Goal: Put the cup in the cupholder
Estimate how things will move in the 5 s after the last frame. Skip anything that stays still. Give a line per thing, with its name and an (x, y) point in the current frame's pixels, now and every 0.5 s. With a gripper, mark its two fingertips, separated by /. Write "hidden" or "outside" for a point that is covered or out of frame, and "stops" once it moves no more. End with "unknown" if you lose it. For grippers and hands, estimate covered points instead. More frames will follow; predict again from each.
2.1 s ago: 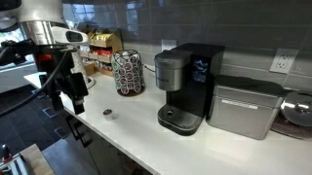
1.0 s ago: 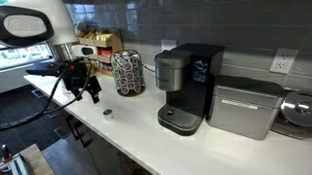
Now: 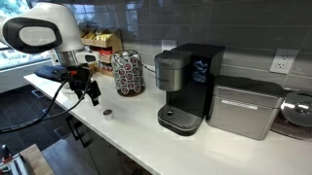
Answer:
gripper: (97, 105)/(83, 100) (98, 106)/(86, 101) (98, 106)/(86, 101) (99, 106)/(88, 99) (101, 108)/(90, 102) (102, 110)/(91, 103) (104, 113)/(94, 106) (109, 115)/(100, 108) (113, 116)/(104, 109) (114, 118)/(105, 110) (113, 118)/(106, 112)

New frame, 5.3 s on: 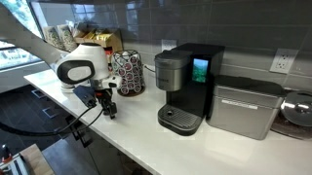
small white coffee pod: (108, 115) (108, 115) (108, 115) (108, 115) (109, 115) (110, 116) (109, 105) (107, 88) (108, 81) (109, 74) (112, 70)
gripper: (113, 118)/(106, 112) (113, 117)/(107, 112) (114, 117)/(108, 112) (114, 118)/(108, 112) (113, 119)/(107, 113) (112, 118)/(107, 114) (111, 110)/(106, 105) (109, 89)/(103, 84) (108, 79)/(102, 74) (108, 77)/(102, 72) (109, 70)/(103, 64)

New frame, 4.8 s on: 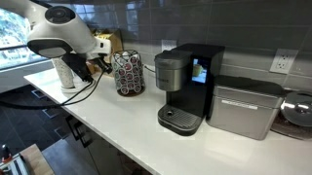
small white coffee pod: (111, 71) (113, 68) (115, 66) (115, 65) (115, 65) (117, 65) (118, 64) (119, 64) (119, 63) (121, 62) (122, 62)
gripper: (109, 73)/(103, 67) (109, 67)/(103, 61) (112, 64)/(105, 57) (112, 64)/(106, 57) (111, 62)/(105, 55) (113, 63)/(107, 56) (114, 63)/(108, 57) (115, 64)/(109, 57) (116, 64)/(109, 58) (117, 65)/(111, 58) (120, 64)/(114, 58)

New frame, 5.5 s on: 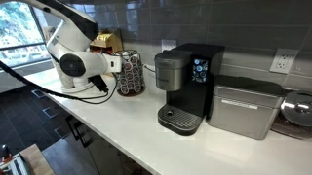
gripper: (121, 66)/(115, 59) (120, 65)/(114, 59) (120, 65)/(114, 59) (121, 65)/(115, 58) (121, 66)/(115, 59) (122, 65)/(116, 58) (123, 65)/(118, 58) (124, 67)/(117, 58) (125, 68)/(116, 56) (127, 66)/(117, 53) (123, 62)/(111, 50)

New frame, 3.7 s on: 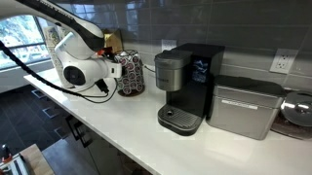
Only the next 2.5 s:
gripper: (124, 68)/(115, 56) (127, 67)/(117, 55) (125, 64)/(115, 52) (120, 59)/(108, 48) (116, 54)/(102, 44) (110, 50)/(95, 41)

